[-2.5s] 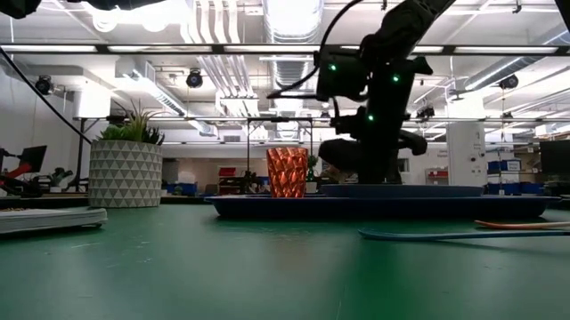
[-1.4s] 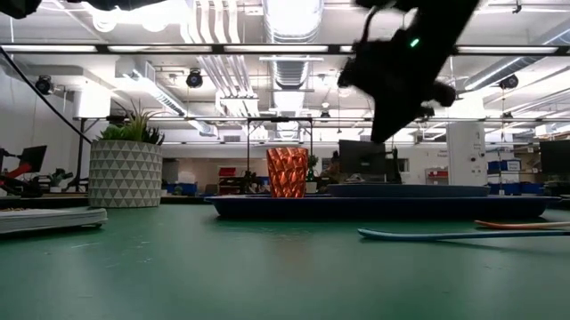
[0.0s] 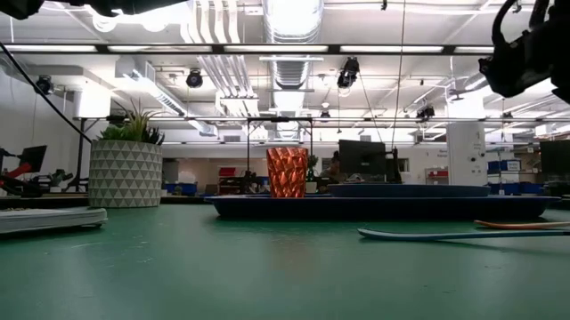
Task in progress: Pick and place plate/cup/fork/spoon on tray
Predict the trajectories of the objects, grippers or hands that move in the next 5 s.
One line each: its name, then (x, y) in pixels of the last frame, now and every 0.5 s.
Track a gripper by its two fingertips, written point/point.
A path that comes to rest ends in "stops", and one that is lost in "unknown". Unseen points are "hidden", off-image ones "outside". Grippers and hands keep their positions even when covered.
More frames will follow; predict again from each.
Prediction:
fork with orange handle: (547, 225) (547, 225) (546, 224) (540, 212) (516, 155) (459, 110) (407, 92) (365, 77) (336, 67) (312, 59) (305, 60)
robot's left gripper: outside outside outside outside outside outside (219, 29)/(218, 25) (258, 35)/(257, 28) (299, 63)/(301, 33) (303, 77)/(308, 49) (306, 68)/(307, 62)
robot's right gripper: outside outside outside outside outside (463, 116)/(463, 116) (411, 106)/(411, 106) (365, 74)/(364, 74) (332, 62)/(332, 62) (322, 56)/(322, 56) (315, 58)/(315, 58)

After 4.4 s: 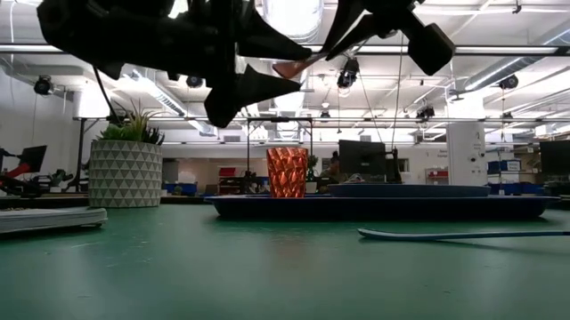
fork with orange handle: (313, 59) (305, 60) (303, 60) (298, 53) (279, 40) (274, 18) (267, 7) (269, 7) (271, 9) (274, 12) (294, 34)
robot's left gripper: (301, 81)/(307, 52) (305, 69)/(308, 55) (306, 63)/(306, 63) (299, 62)/(299, 62) (274, 38)/(274, 38) (275, 10)/(275, 10) outside outside (286, 2)/(286, 2) (287, 7)/(287, 7) (284, 27)/(285, 17)
robot's right gripper: (326, 58)/(326, 58) (314, 57)/(314, 57) (318, 63)/(314, 58) (322, 54)/(312, 41) (329, 12)/(330, 6) (338, 4)/(340, 6) outside outside outside outside outside

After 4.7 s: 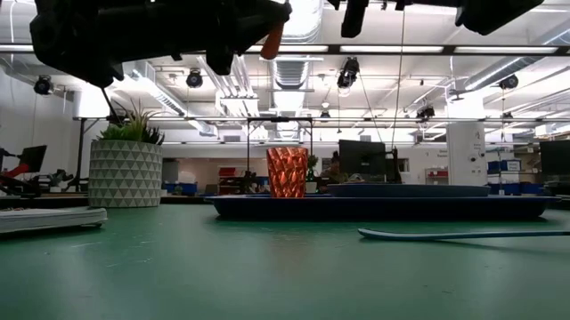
blue plate: (409, 191) (409, 191) (409, 191) (409, 191) (409, 191) (412, 190) (416, 189) (420, 190) stops
fork with orange handle: (281, 14) (302, 48) (311, 83) (278, 124) (260, 143) (267, 157) (275, 169) hidden hidden hidden hidden
robot's left gripper: (286, 10)/(287, 6) (273, 40)/(273, 29) outside outside outside outside outside outside (198, 20)/(199, 20) (236, 97)/(236, 97) (252, 168)/(252, 168)
robot's right gripper: outside (299, 19)/(299, 19) (300, 75)/(300, 75) (267, 108)/(267, 108) (248, 135)/(248, 135) (256, 159)/(256, 159) (260, 175)/(262, 177) (255, 164)/(264, 171) (271, 112)/(279, 119) (351, 42)/(352, 47) (398, 49)/(398, 53)

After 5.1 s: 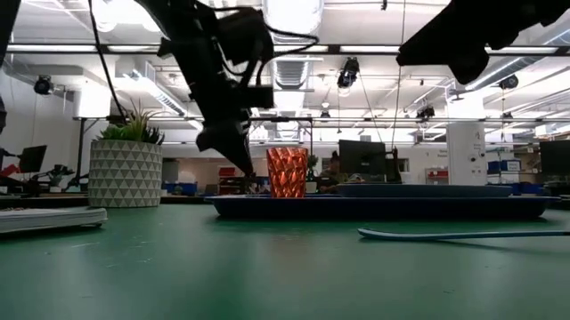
fork with orange handle: hidden hidden hidden (240, 196) hidden hidden (270, 196) hidden hidden hidden hidden
robot's left gripper: (253, 174)/(253, 174) (257, 198)/(257, 198) (258, 201)/(258, 201) (255, 204)/(255, 204) (251, 211)/(251, 211) (265, 206)/(265, 206) (274, 193)/(274, 193) (275, 200)/(275, 200) (281, 202)/(281, 202) (279, 172)/(279, 172) (287, 103)/(287, 103)
robot's right gripper: (400, 57)/(400, 60) (410, 78)/(409, 81) (410, 80)/(409, 83) (412, 80)/(411, 83) (412, 80)/(411, 83) (412, 80)/(411, 83) (412, 80)/(411, 83) (412, 80)/(411, 83) (413, 82)/(412, 85) (420, 99)/(419, 102) (419, 142)/(423, 144)

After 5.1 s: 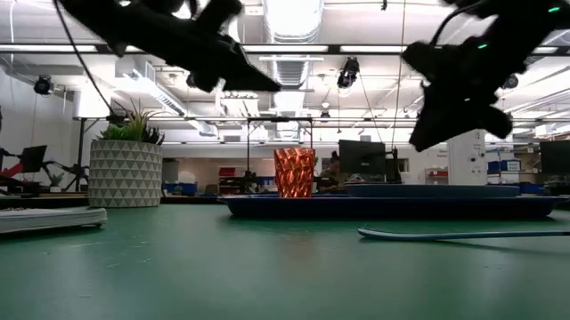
blue plate: (432, 191) (432, 191) (424, 191) (419, 191) stops
spoon with blue handle: (499, 235) (499, 235) (499, 235) (499, 235) (499, 235) (499, 235) (499, 235) (476, 233) (416, 209) (363, 180) (352, 159)
robot's left gripper: (281, 87)/(281, 87) (246, 53)/(246, 53) (241, 67)/(241, 67) (240, 63)/(240, 63) (240, 63)/(240, 63) (239, 67)/(239, 67) (239, 66)/(239, 66) (239, 63)/(239, 63) (239, 63)/(239, 63) (249, 11)/(249, 11) (278, 83)/(278, 83)
robot's right gripper: (411, 146)/(414, 148) (410, 180)/(414, 181) (411, 199)/(415, 198) (388, 174)/(391, 174) (393, 124)/(398, 129) outside outside outside (527, 173)/(527, 173) (445, 140)/(445, 140) (428, 109)/(428, 109)

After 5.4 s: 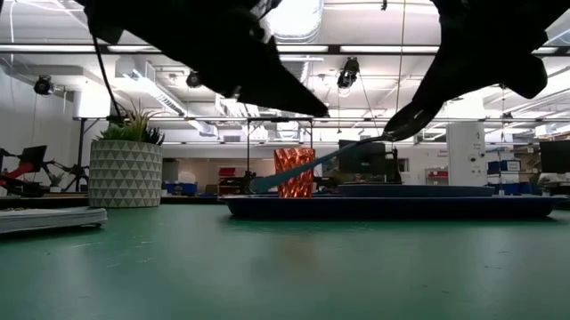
spoon with blue handle: (344, 150) (344, 152) (343, 152) (343, 148) (320, 133) (314, 134) (311, 133) (325, 128) (317, 159) (314, 180) (314, 193)
robot's left gripper: (321, 103)/(324, 103) (356, 131)/(365, 134) (360, 146)/(364, 149) (363, 142)/(363, 142) (341, 127)/(341, 127) (319, 135)/(319, 135) (314, 140)/(315, 140) (333, 127)/(333, 127) (322, 160)/(322, 160) (320, 183)/(321, 182) (320, 195)/(321, 195)
robot's right gripper: (417, 107)/(417, 107) (417, 109)/(417, 109) (417, 109)/(417, 109) (407, 94)/(411, 96) (416, 35)/(423, 43) (464, 7)/(465, 15) (487, 14)/(485, 21) (487, 16)/(485, 22) (487, 18)/(485, 25) stops

